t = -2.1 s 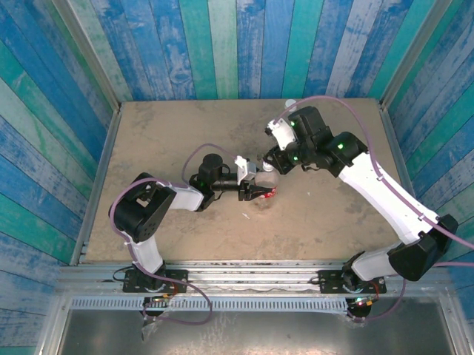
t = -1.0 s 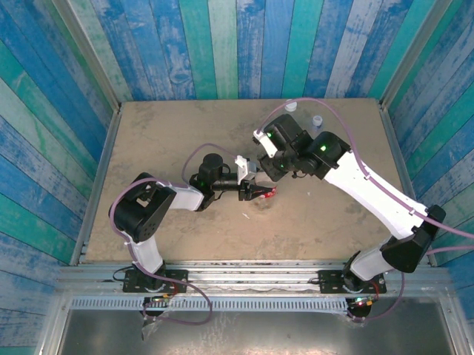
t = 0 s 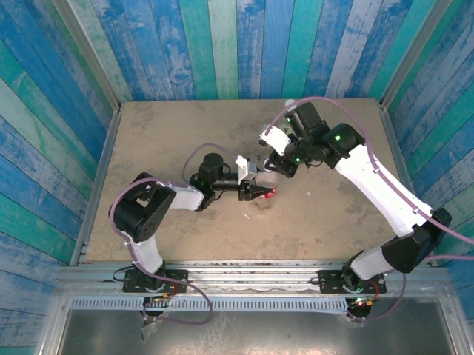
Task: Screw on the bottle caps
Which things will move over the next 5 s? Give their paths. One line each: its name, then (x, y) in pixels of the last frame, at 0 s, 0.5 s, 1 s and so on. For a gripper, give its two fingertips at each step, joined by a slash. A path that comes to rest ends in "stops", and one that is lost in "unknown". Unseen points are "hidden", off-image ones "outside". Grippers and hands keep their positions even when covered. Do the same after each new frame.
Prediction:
robot's right gripper: (266, 167)/(269, 160) (265, 173)/(269, 162) (262, 170)/(273, 153) (270, 160)/(277, 155) (268, 159)/(272, 156) (263, 167)/(276, 158) (265, 166)/(278, 157) (266, 164)/(281, 155) (271, 160)/(282, 154) stops

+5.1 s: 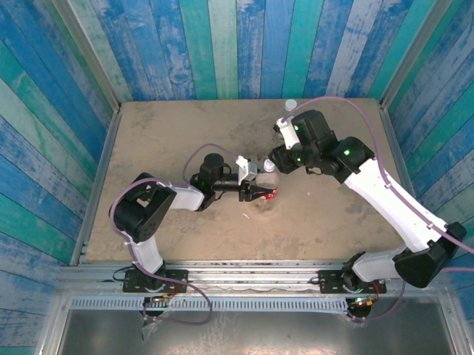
robot's right gripper: (270, 157)/(282, 150) (269, 160)/(276, 156) (269, 160)/(273, 157) (270, 164)/(274, 162) (273, 165)/(282, 162) (268, 160)/(272, 159) (274, 173)/(278, 171) (269, 160)/(276, 158) (273, 173)/(277, 171) (270, 162)/(277, 159) (268, 161)/(272, 159)

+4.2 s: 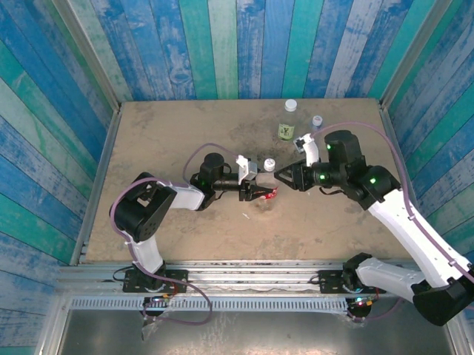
robot's right gripper: (275, 175)/(282, 172) (267, 159)/(273, 157) (271, 165)/(274, 164) (272, 171)/(280, 166) (267, 163)/(271, 161) (270, 171)/(276, 168) (268, 164)/(275, 161) (270, 166)/(275, 164) (269, 175)/(276, 171) (276, 171)/(288, 158) (269, 172)/(273, 162)

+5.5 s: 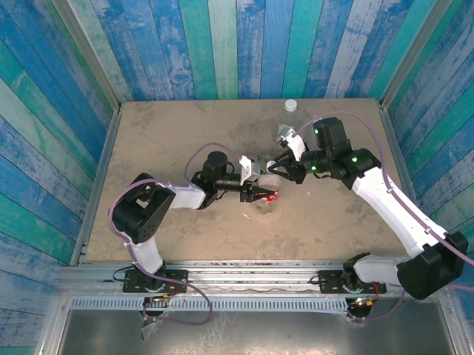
clear bottle with red label: (268, 189) (266, 187) (265, 188) (263, 192) (262, 195) (261, 196) (261, 197) (261, 196) (260, 190) (258, 175) (253, 182)
white bottle cap: (272, 166) (272, 164) (270, 164) (271, 171) (272, 178) (273, 179) (273, 179) (274, 182) (275, 177) (276, 162) (270, 169)
robot's left gripper: (272, 180)/(273, 193) (270, 178)/(273, 192) (268, 177)/(271, 191) (267, 184)/(268, 199) (268, 187)/(267, 202) (268, 188)/(267, 203) (268, 185)/(267, 207) (271, 188)/(269, 208) (270, 184)/(270, 198) (260, 165)/(267, 179) (256, 179)/(261, 192)
robot's right gripper: (270, 168)/(274, 163) (269, 166)/(277, 163) (283, 164)/(296, 152) (276, 187)/(278, 169) (271, 185)/(271, 173) (273, 185)/(273, 175) (271, 184)/(271, 176) (272, 187)/(272, 179) (273, 181)/(274, 173) (275, 163)/(282, 161) (287, 182)/(298, 158)

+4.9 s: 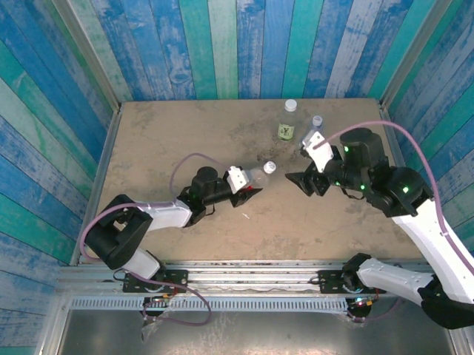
clear bottle with red label: (253, 180) (252, 189) (252, 189) (252, 190) (255, 192) (258, 194) (260, 199) (258, 189) (253, 177) (251, 180) (253, 187)
white bottle cap: (270, 167) (270, 177) (270, 178) (270, 179) (271, 179) (272, 180) (271, 185) (267, 173) (256, 158) (255, 159) (259, 165)
robot's left gripper: (255, 176)/(261, 188) (257, 183)/(261, 196) (258, 184)/(262, 197) (256, 181)/(261, 194) (255, 175)/(260, 188) (266, 188)/(267, 202) (269, 195)/(268, 209) (269, 189)/(269, 203) (256, 167)/(265, 177) (260, 172)/(272, 195) (261, 169)/(271, 193)
robot's right gripper: (286, 174)/(301, 154) (276, 184)/(275, 166) (271, 185)/(268, 173) (269, 180)/(269, 172) (266, 172)/(272, 169) (270, 186)/(277, 165) (265, 193)/(265, 179) (262, 184)/(263, 176) (246, 156)/(253, 152) (250, 154)/(255, 148) (252, 170)/(254, 163)

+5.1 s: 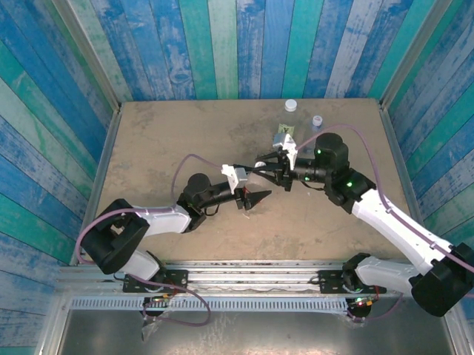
clear bottle with red label: (253, 188) (256, 189) (258, 192) (256, 186) (253, 179) (251, 173) (242, 152) (238, 152) (237, 157) stops
white bottle cap: (260, 166) (265, 169) (272, 183) (269, 176) (266, 168) (263, 160) (244, 134) (238, 134) (237, 138) stops
robot's left gripper: (262, 171)/(270, 191) (267, 175)/(271, 191) (268, 185)/(270, 201) (268, 185)/(270, 202) (266, 182)/(270, 198) (257, 162)/(265, 176) (240, 137)/(253, 145) (235, 143)/(248, 149) (233, 142)/(253, 153) (231, 147)/(252, 159) (210, 151)/(234, 164)
robot's right gripper: (254, 169)/(256, 162) (261, 170)/(269, 152) (271, 184)/(274, 166) (272, 191)/(273, 179) (271, 186)/(272, 179) (271, 177)/(285, 165) (261, 183)/(277, 162) (257, 181)/(272, 160) (257, 179)/(273, 158) (263, 170)/(281, 151) (289, 153)/(314, 142)

